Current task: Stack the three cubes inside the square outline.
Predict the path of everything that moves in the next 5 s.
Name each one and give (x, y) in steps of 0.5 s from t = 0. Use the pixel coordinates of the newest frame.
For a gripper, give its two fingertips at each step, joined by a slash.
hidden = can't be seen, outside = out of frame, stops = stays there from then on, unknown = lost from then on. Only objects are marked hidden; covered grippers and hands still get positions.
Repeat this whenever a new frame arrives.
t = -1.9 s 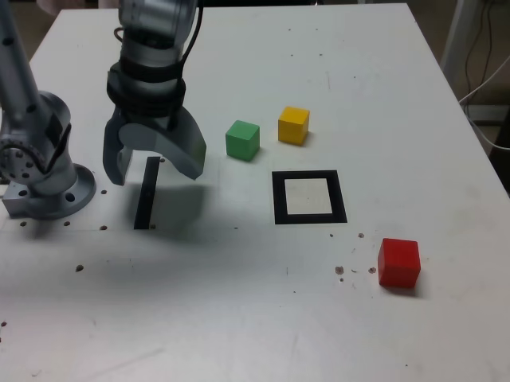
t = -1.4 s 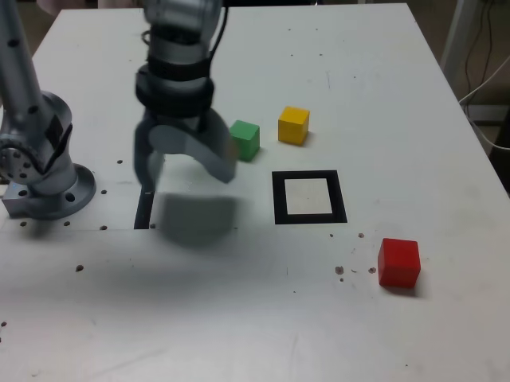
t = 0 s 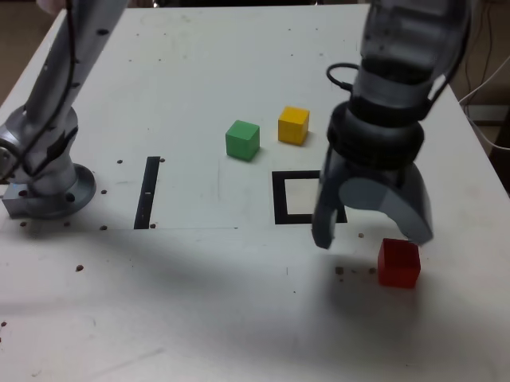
red cube: (398, 263) (396, 262) (393, 261) (390, 260) (360, 230) (330, 199) (305, 175) (303, 180) (305, 186) stops
gripper: (413, 255)/(330, 233) (439, 289)/(355, 265) (431, 302)/(358, 280) (388, 290)/(360, 281) (384, 289)/(357, 281) (344, 234)/(317, 226) (317, 202)/(293, 199) (313, 206)/(289, 203) (316, 212)/(292, 209) (353, 217)/(285, 207) (351, 200)/(282, 194)

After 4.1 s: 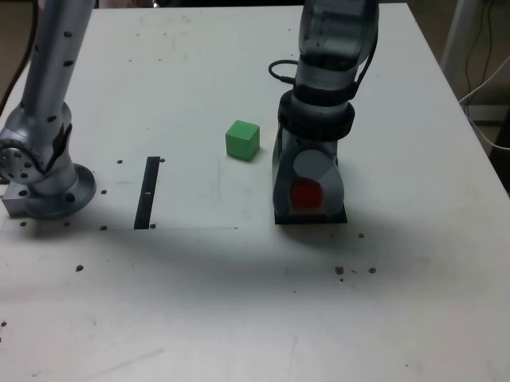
yellow cube: hidden hidden hidden (293, 126) (293, 126) (293, 126) (294, 126) (295, 127) (293, 121) (300, 113) (298, 129)
gripper: (317, 213)/(292, 210) (352, 217)/(284, 207) (347, 190)/(279, 185) (335, 124)/(273, 123) (331, 110)/(271, 102) (333, 128)/(278, 115) (305, 132)/(284, 126) (301, 130)/(284, 125) (302, 129)/(285, 124) (312, 110)/(291, 107) (310, 131)/(287, 130)

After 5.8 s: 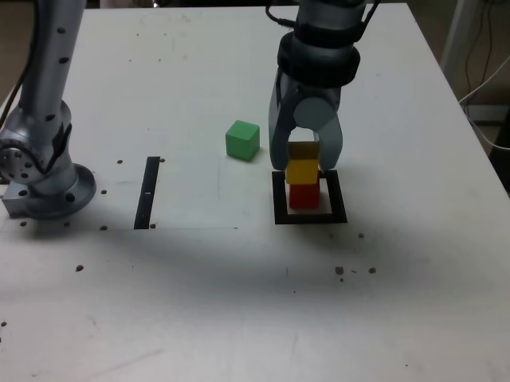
green cube: (242, 140) (242, 140) (242, 140) (244, 140) (245, 140) (247, 140) (249, 140) (247, 139) (252, 132) (268, 112) (283, 102)
gripper: (312, 166)/(290, 163) (354, 178)/(288, 168) (347, 148)/(276, 141) (286, 122)/(220, 116) (282, 136)/(220, 130) (288, 155)/(229, 140) (255, 153)/(230, 145) (253, 150)/(233, 145) (260, 147)/(241, 142) (282, 118)/(260, 114) (302, 115)/(277, 111)

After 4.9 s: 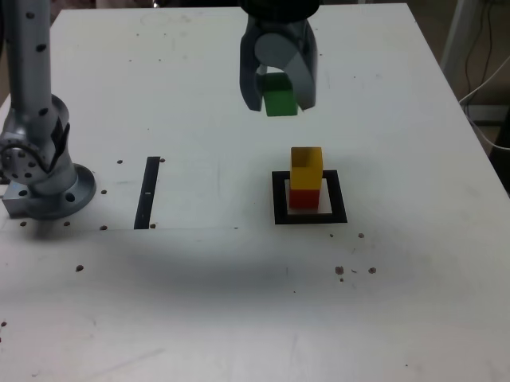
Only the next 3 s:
green cube: (280, 94) (292, 125) (299, 139) (304, 144) stops
gripper: (294, 107)/(270, 104) (309, 143)/(284, 138) (321, 158)/(289, 151) (354, 165)/(280, 149) (361, 132)/(284, 123) (292, 119)/(218, 112) (229, 148)/(160, 138)

